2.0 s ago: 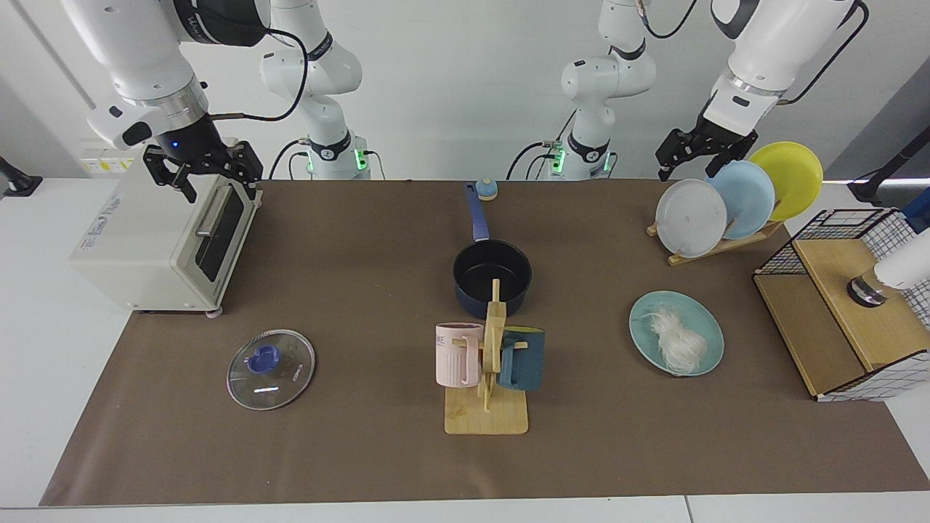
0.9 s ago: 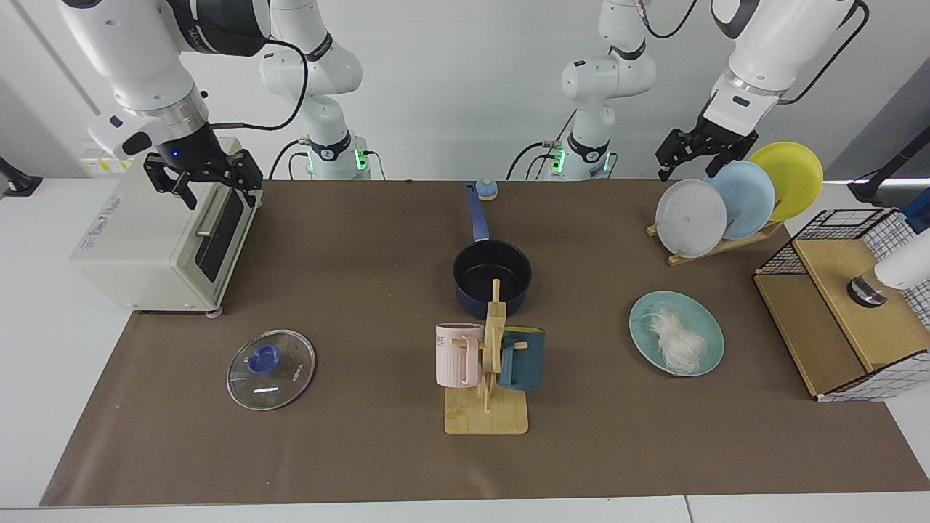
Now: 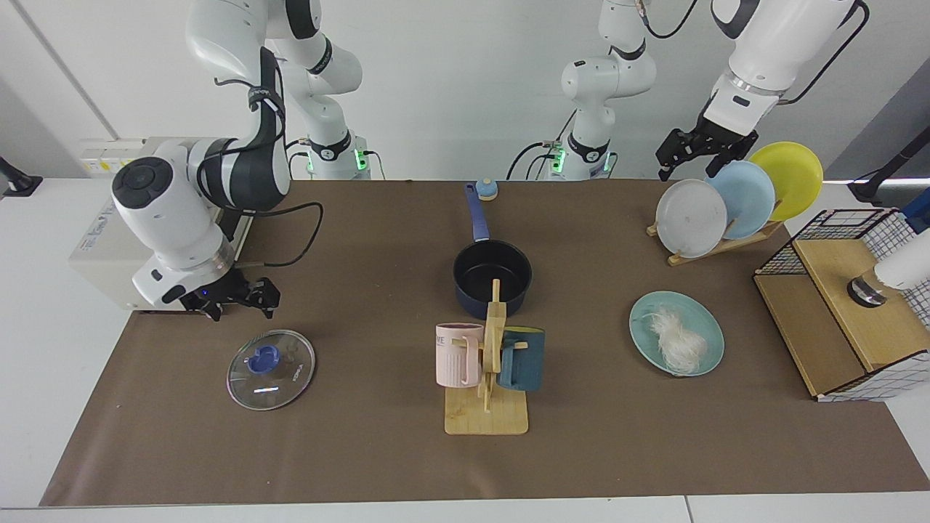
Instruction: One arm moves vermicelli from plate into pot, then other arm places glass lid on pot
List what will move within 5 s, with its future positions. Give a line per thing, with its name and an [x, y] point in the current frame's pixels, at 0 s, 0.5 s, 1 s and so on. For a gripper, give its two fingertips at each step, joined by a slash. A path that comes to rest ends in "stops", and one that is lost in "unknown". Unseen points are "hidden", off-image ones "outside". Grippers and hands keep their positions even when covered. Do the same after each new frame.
glass lid with blue knob: [270, 369] [270, 369] [270, 369] [270, 369] [270, 369] [275, 366] [276, 366] [278, 360] [276, 342] [273, 322] [278, 306]
white vermicelli bundle: [677, 340] [677, 340] [677, 340] [677, 340] [677, 340] [679, 341] [684, 337] [655, 321] [553, 287] [505, 276] [498, 282]
robot's left gripper: [663, 179]/[706, 175] [663, 179]/[706, 175] [671, 180]/[714, 175] [690, 270]/[727, 262] [666, 331]/[698, 317] [656, 341]/[686, 327] [668, 338]/[683, 331] [640, 306]/[655, 301] [524, 271]/[541, 267] [485, 271]/[502, 268] [485, 272]/[499, 270]
robot's right gripper: [224, 320]/[271, 319] [235, 349]/[280, 348] [255, 359]/[298, 357] [252, 363]/[296, 361] [250, 363]/[294, 360] [263, 365]/[287, 363] [268, 365]/[288, 363] [269, 357]/[290, 355] [266, 341]/[288, 339] [263, 312]/[285, 309] [265, 301]/[288, 297]

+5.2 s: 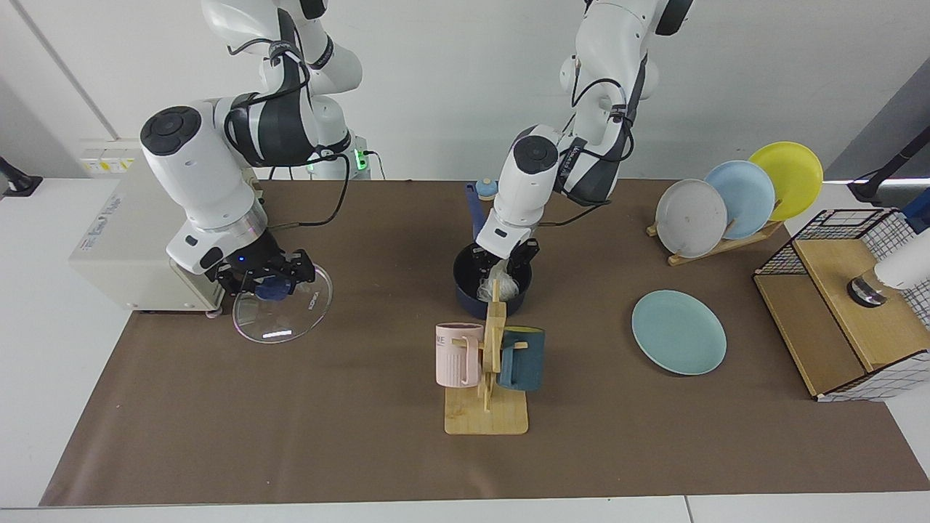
glass lid with blue knob: [282, 302] [318, 292] [393, 271] [448, 250] [474, 250] [488, 260] [492, 265] stops
robot's left gripper: [486, 277]/[509, 274] [522, 269]/[563, 262] [620, 199]/[663, 194] [627, 188]/[672, 186] [623, 191]/[668, 189] [633, 192]/[677, 190] stops
robot's right gripper: [274, 300]/[296, 296] [292, 295]/[314, 292] [392, 268]/[413, 268] [453, 240]/[472, 241] [470, 248]/[489, 250] [482, 258]/[500, 260] [483, 262]/[501, 265] [486, 263]/[504, 266] [484, 269]/[503, 272] [482, 268]/[506, 273] [480, 252]/[521, 259]

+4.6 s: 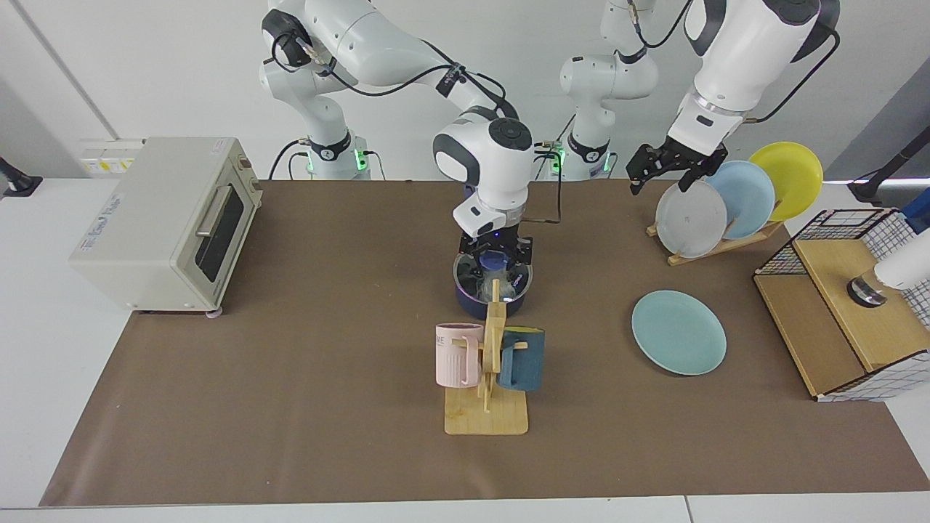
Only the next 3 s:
robot's right gripper: [480, 267]/[510, 272] [481, 248]/[522, 256] [464, 249]/[507, 255] [364, 255]/[412, 257] [249, 238]/[302, 235] [190, 217]/[246, 214] [185, 201]/[240, 196]

